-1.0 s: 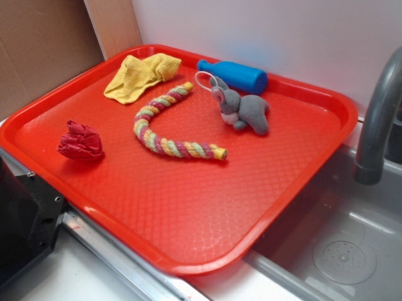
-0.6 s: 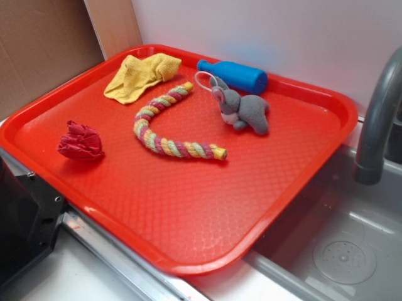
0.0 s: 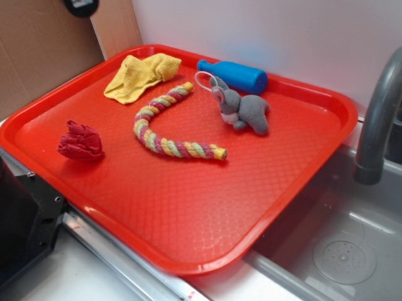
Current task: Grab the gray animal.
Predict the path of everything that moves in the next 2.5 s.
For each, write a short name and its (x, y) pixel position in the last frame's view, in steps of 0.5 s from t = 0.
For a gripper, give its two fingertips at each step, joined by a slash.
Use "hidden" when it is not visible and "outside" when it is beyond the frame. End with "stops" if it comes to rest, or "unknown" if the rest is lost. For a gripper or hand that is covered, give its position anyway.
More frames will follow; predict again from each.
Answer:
gray plush rabbit: (242, 109) (242, 109) (242, 109) (242, 108) (240, 104) (230, 100)
robot's right gripper: outside/(101, 13) (173, 31)/(177, 52) (226, 64)/(228, 86) (249, 98)/(241, 117) (246, 103)/(239, 117) (241, 103)/(235, 116)

